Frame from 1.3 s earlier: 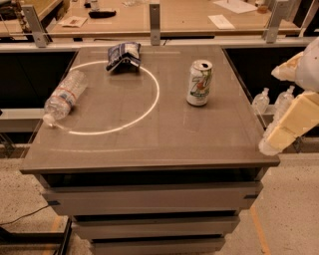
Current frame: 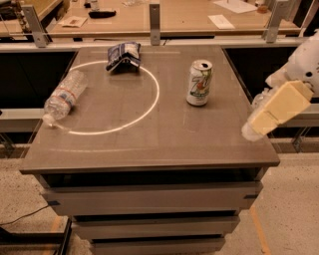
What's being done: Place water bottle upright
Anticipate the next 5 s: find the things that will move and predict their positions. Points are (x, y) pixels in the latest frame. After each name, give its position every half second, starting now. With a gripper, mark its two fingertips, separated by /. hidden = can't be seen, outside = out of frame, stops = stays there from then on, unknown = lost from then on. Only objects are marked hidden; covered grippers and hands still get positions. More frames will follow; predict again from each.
robot gripper: (248, 135)/(268, 81) (229, 103)/(259, 92) (215, 80)/(250, 88) (199, 71)/(241, 83) (175, 80)/(225, 79) (136, 96)/(201, 75) (107, 101)/(180, 71) (99, 102)/(173, 77) (94, 120)/(163, 86) (64, 118)/(132, 83) (54, 117)/(123, 82)

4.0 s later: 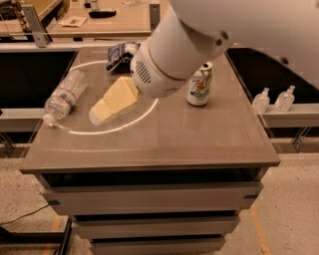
clear plastic water bottle: (66, 97) (66, 97) (66, 97) (66, 97) (66, 97) (66, 97) (66, 97) (66, 97) (68, 98) (77, 93) (97, 81)
robot gripper: (94, 120)/(163, 86) (64, 118)/(132, 83) (54, 117)/(123, 82) (42, 110)/(111, 79) (31, 101)/(102, 78) (23, 95)/(95, 79) (26, 95)/(94, 80) (34, 95)/(92, 80) (50, 97)/(87, 85) (61, 92)/(91, 83) (84, 79)/(109, 72)

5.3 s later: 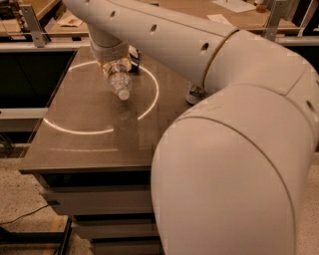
clear plastic water bottle: (119, 78) (135, 76) (135, 63) (135, 54) (134, 51) (135, 55) (143, 69) (146, 65) (144, 56) (140, 44) (136, 32)
robot gripper: (107, 77)/(129, 70) (121, 76)/(145, 71) (121, 61)/(146, 58) (120, 52)/(148, 51) (119, 49)/(147, 49) (121, 52)/(148, 55) (131, 67)/(154, 74) (133, 63)/(151, 78) (130, 55)/(147, 73) (125, 45)/(143, 63) (121, 34)/(139, 54)

